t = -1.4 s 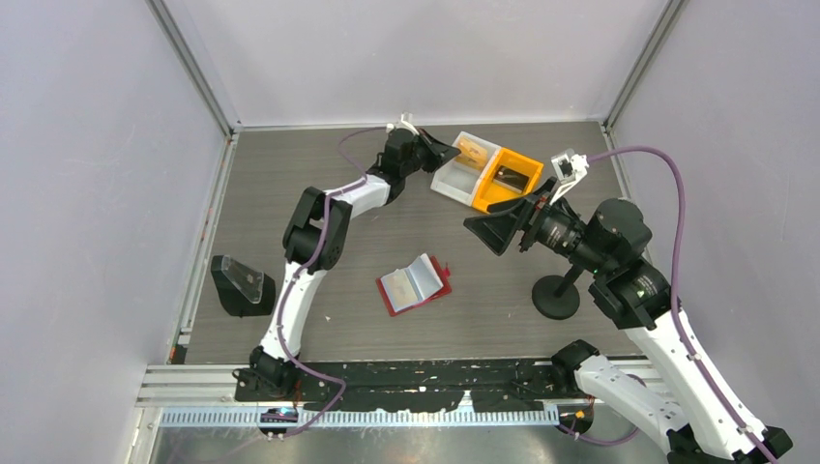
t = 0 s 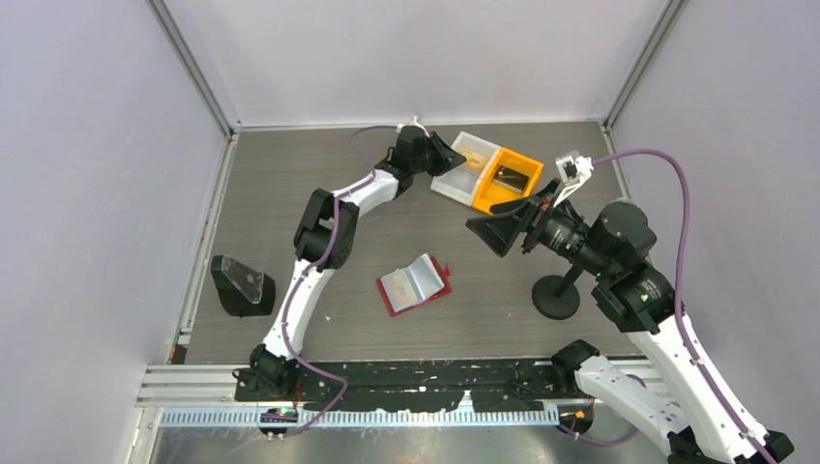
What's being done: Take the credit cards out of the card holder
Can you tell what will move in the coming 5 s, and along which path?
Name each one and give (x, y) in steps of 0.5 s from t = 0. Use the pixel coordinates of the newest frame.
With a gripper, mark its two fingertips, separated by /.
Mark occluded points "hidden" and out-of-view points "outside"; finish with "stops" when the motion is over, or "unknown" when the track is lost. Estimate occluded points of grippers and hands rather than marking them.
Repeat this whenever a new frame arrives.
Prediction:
robot's left gripper: (463, 161)/(466, 158) (454, 155)/(458, 152) (389, 212)/(398, 210) (377, 276)/(384, 274) (364, 276)/(372, 275) (334, 270)/(348, 268) (333, 275)/(347, 272) (337, 282)/(351, 279) (350, 291)/(362, 288) stops
robot's right gripper: (468, 219)/(491, 206) (473, 224)/(500, 209) (464, 244)/(482, 236) (424, 273)/(438, 267) (397, 276)/(420, 266) (388, 290)/(415, 277) (391, 290)/(413, 279) (386, 290)/(406, 281) (385, 292)/(404, 286) stops

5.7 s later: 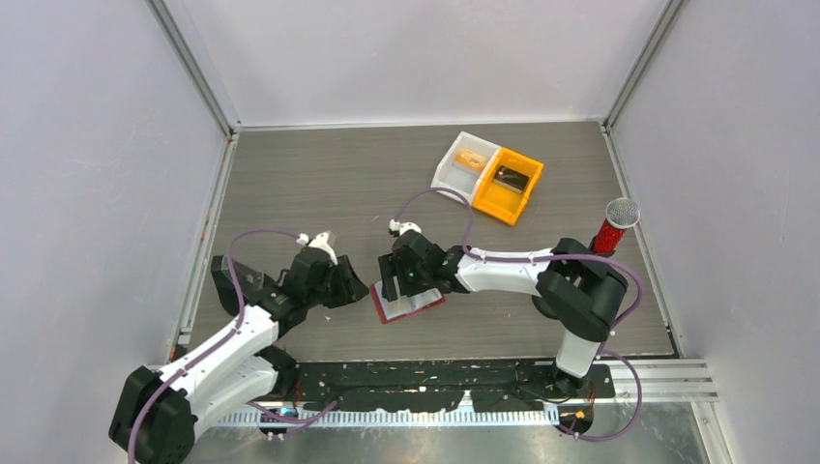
robot's left gripper: (354, 292)/(366, 289) (351, 292)/(363, 288) (351, 292)/(363, 289) (351, 294)/(363, 290) (351, 294)/(363, 290) (353, 295)/(364, 292) (370, 288)/(374, 287) (380, 276)/(383, 275) (376, 279)/(379, 278) (391, 276)/(394, 276) (406, 278)/(409, 277)
robot's right gripper: (384, 295)/(409, 287) (384, 297)/(409, 286) (386, 299)/(411, 288) (385, 300)/(411, 288) (385, 298)/(409, 287) (388, 294)/(400, 289) (390, 293)/(399, 291) (390, 294)/(398, 293) (390, 295)/(399, 293) (389, 293)/(408, 289) (401, 282)/(425, 276)

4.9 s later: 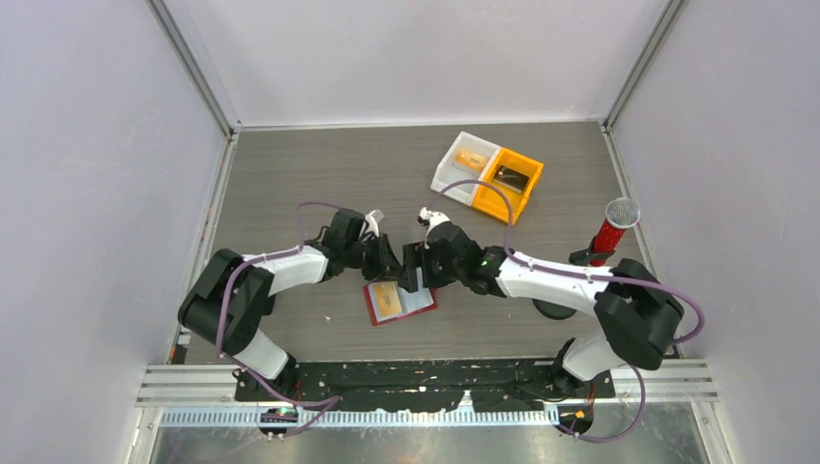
robot's left gripper: (406, 277)/(408, 276) (388, 270)/(390, 269) (374, 295)/(377, 294) stops
robot's right gripper: (400, 284)/(424, 277) (397, 282)/(405, 280) (395, 289)/(401, 288) (396, 293)/(401, 292) (399, 293)/(400, 292) (401, 290)/(402, 290) (406, 287)/(407, 287) (405, 291)/(409, 291) (400, 294)/(404, 294) stops

